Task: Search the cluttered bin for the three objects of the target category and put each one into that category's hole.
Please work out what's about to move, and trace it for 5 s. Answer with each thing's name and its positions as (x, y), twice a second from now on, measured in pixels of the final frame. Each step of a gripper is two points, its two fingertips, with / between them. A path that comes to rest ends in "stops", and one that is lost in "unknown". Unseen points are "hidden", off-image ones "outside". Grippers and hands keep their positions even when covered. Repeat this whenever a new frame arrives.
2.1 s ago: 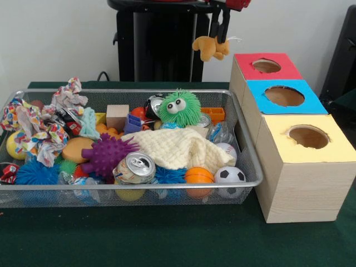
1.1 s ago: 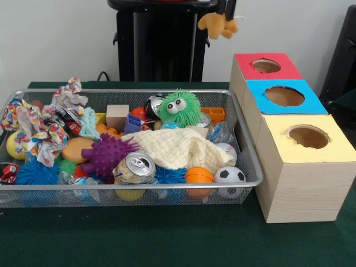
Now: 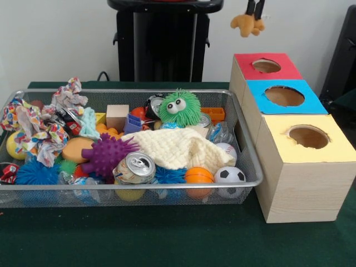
tan plush animal: (248, 24) (234, 50) (246, 50) (265, 51) (265, 62) (266, 68) (266, 68) (266, 68) (265, 68) hidden hidden
gripper: (250, 20)/(250, 20) (237, 42)/(237, 42) (250, 44)/(250, 44) (268, 45)/(268, 45) (267, 61)/(267, 61) (268, 68)/(268, 68) (268, 67)/(268, 67) (268, 67)/(268, 67) (267, 67)/(267, 67) (272, 68)/(260, 65) (273, 67)/(257, 64)

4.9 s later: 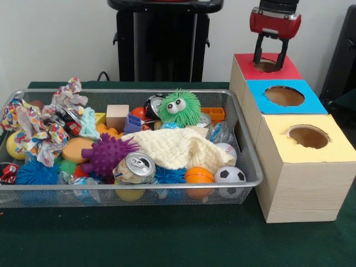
gripper: (273, 67)/(257, 64) (273, 67)/(256, 63) (269, 60)/(253, 56) (262, 28)/(246, 23) (225, 28)/(209, 23) (174, 33)/(159, 29) (156, 31)/(141, 28) (155, 25)/(140, 23) (152, 24)/(137, 22) (162, 27)/(145, 25) (173, 39)/(156, 40)

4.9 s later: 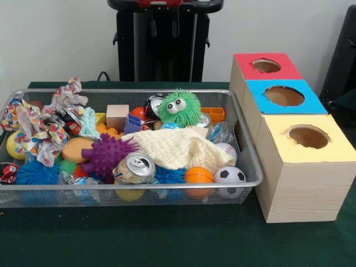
gripper: (172, 37)/(155, 37) (179, 49)/(162, 51) (181, 58)/(164, 61) (185, 64)/(168, 69) (185, 70)/(168, 76) (181, 75)/(164, 80) (180, 77)/(164, 82) (169, 85)/(155, 92) (141, 88)/(127, 95) (130, 90)/(117, 97) (133, 98)/(121, 105)

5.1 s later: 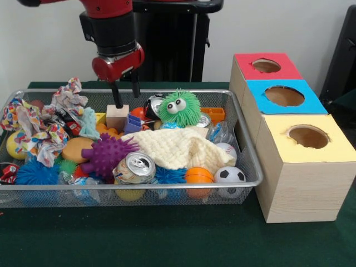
purple building block: (132, 125) (133, 127) (133, 129) (132, 130) (131, 132) (129, 131) (127, 131) (126, 130) (126, 130) (128, 130) (131, 129)
gripper: (135, 99)/(123, 108) (145, 108)/(133, 117) (146, 114)/(135, 123) (145, 119)/(133, 128) (143, 121)/(132, 130) (138, 125)/(126, 134) (129, 130)/(114, 139) (131, 132)/(117, 141) (132, 133)/(118, 142) (136, 132)/(122, 140) (137, 128)/(124, 136)

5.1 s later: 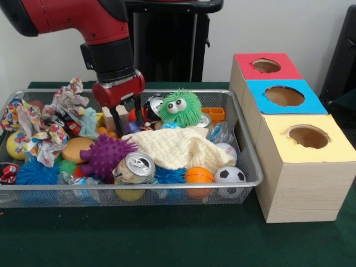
gripper: (140, 127)/(126, 134) (142, 120)/(129, 127) (142, 121)/(130, 128) (143, 120)/(131, 125) (135, 86)/(122, 91) (130, 65)/(117, 70) (150, 73)/(138, 79) (161, 77)/(150, 83) (161, 80)/(150, 86) (157, 72)/(145, 78) (160, 74)/(148, 81)

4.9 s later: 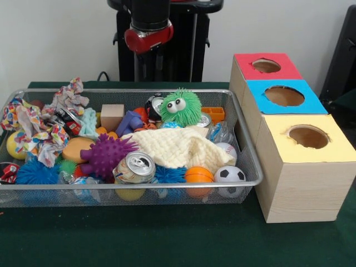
gripper: (158, 72)/(147, 79) (167, 82)/(156, 89) (174, 90)/(163, 97) (172, 95)/(160, 103) (170, 104)/(157, 111) (172, 114)/(159, 121) (168, 120)/(154, 129) (147, 126)/(132, 134) (141, 128)/(126, 136) (142, 122)/(128, 130) (147, 114)/(134, 122)

